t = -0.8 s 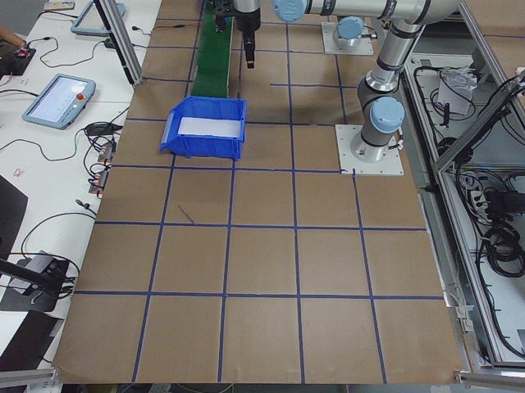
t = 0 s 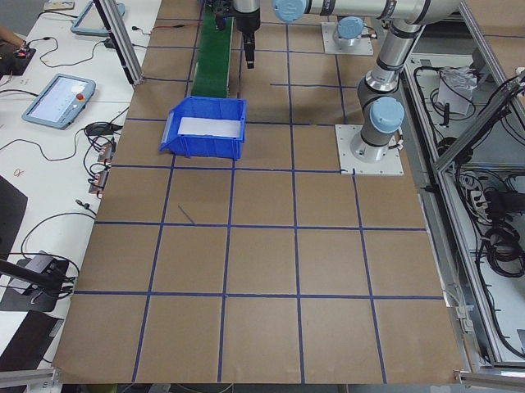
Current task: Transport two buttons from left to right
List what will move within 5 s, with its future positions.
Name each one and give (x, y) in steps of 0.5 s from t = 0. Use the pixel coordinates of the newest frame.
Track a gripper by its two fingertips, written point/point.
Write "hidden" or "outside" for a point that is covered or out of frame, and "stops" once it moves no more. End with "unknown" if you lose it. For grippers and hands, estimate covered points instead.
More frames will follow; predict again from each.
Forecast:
robot's right gripper: (230, 14)/(213, 13) (230, 14)/(213, 12) (230, 16)/(213, 14) (230, 17)/(214, 15) (230, 17)/(214, 16) (229, 17)/(215, 16) (225, 15)/(218, 14) outside outside outside outside

